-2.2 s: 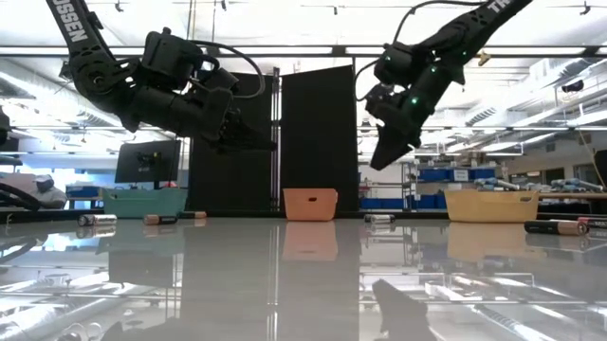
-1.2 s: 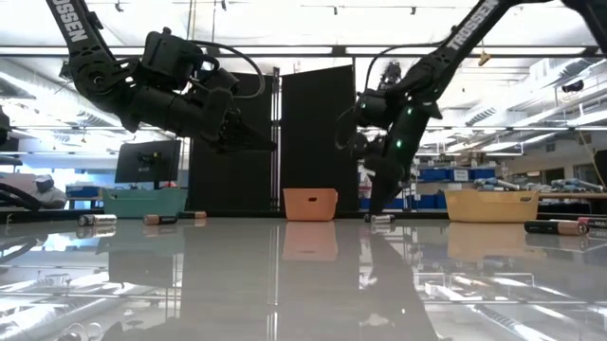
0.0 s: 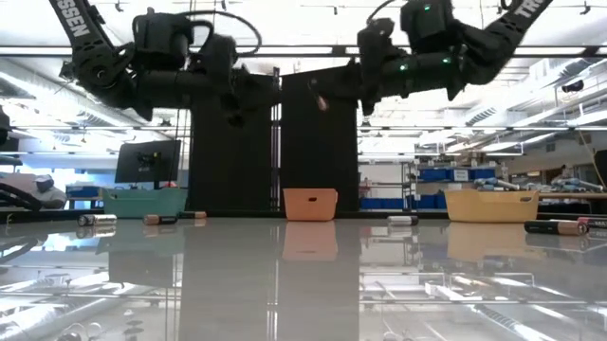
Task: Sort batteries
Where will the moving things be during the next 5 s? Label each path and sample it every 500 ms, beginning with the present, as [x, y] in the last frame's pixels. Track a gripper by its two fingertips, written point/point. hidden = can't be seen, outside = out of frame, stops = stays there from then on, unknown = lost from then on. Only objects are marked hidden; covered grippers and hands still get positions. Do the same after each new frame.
black and copper battery: [318, 96] [318, 75] [319, 54] [319, 37] [316, 35] [288, 70] [193, 142] [146, 178] [145, 195] hidden hidden
silver and black battery: [402, 221] [407, 221] [412, 221] [414, 222] [409, 221] stops
robot's left gripper: [290, 96]/[290, 95] [305, 70]/[306, 57] [324, 47]/[324, 31] [325, 39]/[325, 35] [326, 35]/[326, 31] [296, 90]/[297, 87] [180, 155]/[181, 155] [144, 178]/[146, 178] [141, 200]/[143, 200] [143, 203]/[145, 204] [149, 204]/[154, 205]
robot's right gripper: [313, 89]/[314, 92] [312, 40]/[312, 43] [312, 26]/[312, 30] [313, 22]/[313, 25] [316, 7]/[316, 21] [350, 28]/[353, 39] [356, 100]/[359, 103] [352, 132]/[355, 133] stops

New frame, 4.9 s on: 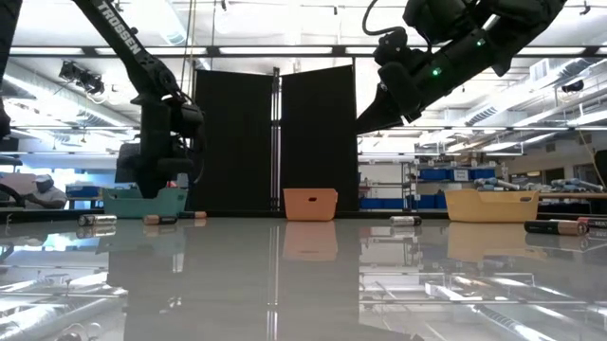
silver and black battery: [97, 220] [97, 220] [97, 220] [97, 220] [97, 220] [97, 220] [97, 220] [109, 220] [187, 167] [260, 104] [307, 72]
robot's left gripper: [149, 204]/[153, 205] [145, 198]/[151, 200] [164, 143]/[165, 143] [147, 142]/[148, 142] [92, 156]/[94, 156] [80, 177]/[93, 181] [84, 215]/[100, 218] [89, 226]/[94, 227] [152, 181]/[154, 180] [266, 96]/[267, 93] [309, 89]/[309, 86]
robot's right gripper: [351, 131]/[354, 132] [352, 131]/[354, 132] [351, 130]/[354, 132] [330, 154]/[330, 155] [323, 159]/[323, 159] [320, 153]/[321, 153] [320, 152]/[320, 152] [320, 152]/[320, 152] [329, 135]/[329, 135] [367, 94]/[366, 95] [334, 58]/[334, 69]

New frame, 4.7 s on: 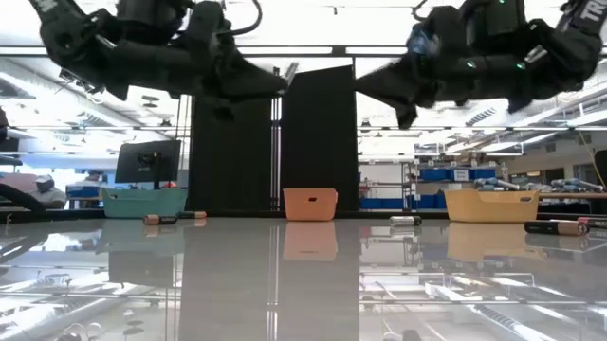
silver and black battery: [287, 79] [321, 67] [334, 58] [330, 58] [339, 66] [398, 100] [454, 163] [465, 192] hidden hidden hidden
robot's left gripper: [284, 89]/[284, 85] [320, 77]/[320, 74] [334, 66]/[334, 63] [333, 68]/[332, 64] [332, 78]/[332, 69] [330, 108]/[330, 99] [328, 119]/[328, 110] [326, 124]/[327, 116] [313, 126]/[313, 119] [240, 163]/[241, 163] [209, 196]/[209, 196]
robot's right gripper: [354, 85]/[354, 88] [328, 46]/[328, 64] [321, 45]/[322, 64] [322, 49]/[322, 58] [325, 56]/[326, 61] [395, 95]/[399, 95] [446, 169]/[450, 168] [464, 206]/[468, 204] [464, 198]/[475, 194] [449, 154]/[449, 154] [424, 138]/[425, 138]

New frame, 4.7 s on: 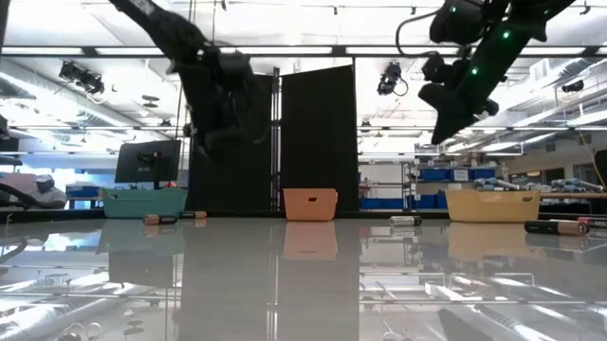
small dark battery: [196, 215] [196, 215] [196, 215] [196, 215] [196, 215] [207, 209] [230, 195] [272, 169] [289, 178] [306, 187] hidden
robot's left gripper: [220, 173]/[220, 173] [208, 203]/[208, 203] [203, 202]/[205, 205] [200, 210]/[203, 213] [198, 215]/[200, 218] [203, 215]/[203, 216] [239, 193]/[240, 194] [286, 161]/[287, 162] [314, 155]/[314, 155] [316, 186]/[316, 186] [316, 192]/[316, 192]
robot's right gripper: [435, 144]/[436, 144] [424, 137]/[425, 137] [424, 138]/[424, 138] [425, 139]/[425, 139] [425, 139]/[425, 139] [425, 139]/[425, 139] [425, 139]/[425, 139] [432, 142]/[433, 142] [417, 151]/[417, 151] [418, 169]/[418, 169] [416, 167]/[416, 167]

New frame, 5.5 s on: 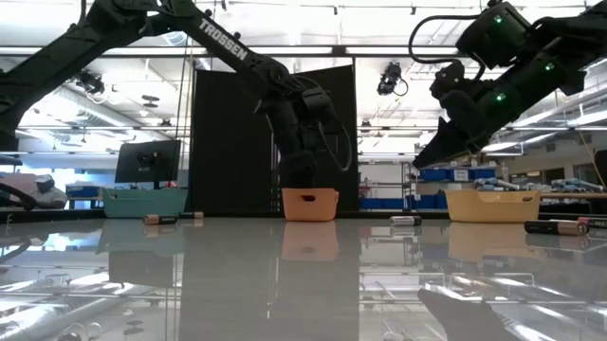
robot's left gripper: [313, 205]/[313, 205] [309, 205]/[309, 206] [312, 194]/[312, 195] [307, 189]/[307, 192] [334, 147]/[334, 147] [307, 118]/[307, 118] [222, 160]/[222, 160] [186, 180]/[191, 180] [202, 185]/[203, 186] [189, 196]/[190, 194] [160, 210]/[168, 209]
robot's right gripper: [415, 166]/[415, 166] [415, 166]/[415, 166] [415, 166]/[415, 166] [415, 166]/[415, 166] [420, 170]/[421, 170] [408, 151]/[408, 151] [405, 148]/[405, 149] [405, 149]/[405, 150] [405, 150]/[405, 150] [408, 154]/[408, 154] [408, 155]/[408, 155]

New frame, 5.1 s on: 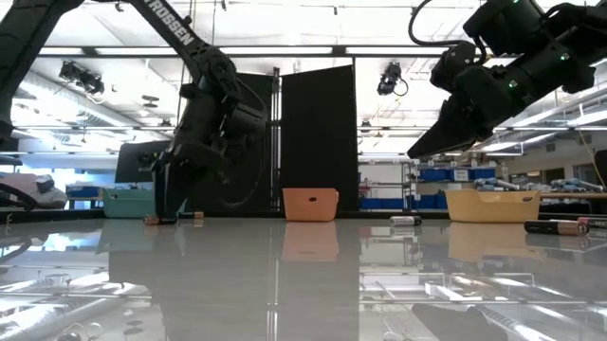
black and copper battery: [160, 220] [157, 220] [175, 207] [163, 201] [151, 195] [143, 192] hidden hidden hidden hidden hidden
robot's left gripper: [157, 216]/[165, 215] [157, 223]/[161, 224] [177, 210]/[177, 210] [188, 161]/[190, 161] [149, 171]/[152, 172] [143, 192]/[146, 193] [144, 205]/[147, 205] [146, 205]/[151, 206] [154, 185]/[159, 186] [209, 134]/[211, 135] [248, 112]/[249, 111]
robot's right gripper: [409, 156]/[409, 156] [409, 156]/[409, 156] [409, 156]/[409, 156] [410, 157]/[410, 157] [411, 158]/[411, 158] [412, 160]/[412, 160] [412, 159]/[412, 160] [411, 159]/[411, 160] [409, 155]/[409, 156] [414, 154]/[414, 154] [455, 135]/[455, 136]

